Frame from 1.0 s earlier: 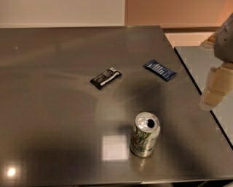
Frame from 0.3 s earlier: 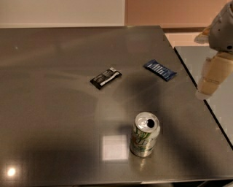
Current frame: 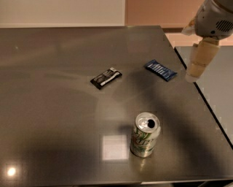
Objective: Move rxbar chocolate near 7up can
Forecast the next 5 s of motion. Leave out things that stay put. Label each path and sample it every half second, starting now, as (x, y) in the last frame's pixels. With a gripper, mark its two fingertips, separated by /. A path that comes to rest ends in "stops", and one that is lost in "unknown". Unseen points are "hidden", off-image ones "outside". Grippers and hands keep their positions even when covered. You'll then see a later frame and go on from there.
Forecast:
robot gripper: (190, 79)/(183, 32) (172, 65)/(167, 23) (156, 65)/(153, 24) (142, 72)/(140, 32) (134, 79)/(133, 41) (127, 83)/(128, 48) (120, 84)/(122, 53) (114, 85)/(116, 58) (109, 85)/(112, 62) (109, 82)/(110, 70) (110, 79)/(110, 73)

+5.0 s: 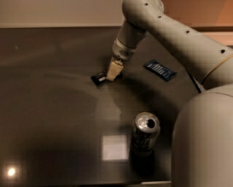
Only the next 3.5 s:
black chocolate rxbar: (106, 77) (116, 80) (126, 86) (135, 93) (141, 104) (146, 112) (150, 118) (150, 119)
robot gripper: (110, 79)/(110, 73) (120, 80)/(119, 75) (131, 82)/(130, 78) (142, 87)/(140, 83) (149, 97)/(147, 93) (154, 106)/(152, 102) (158, 112)/(156, 107) (158, 115)/(155, 100)

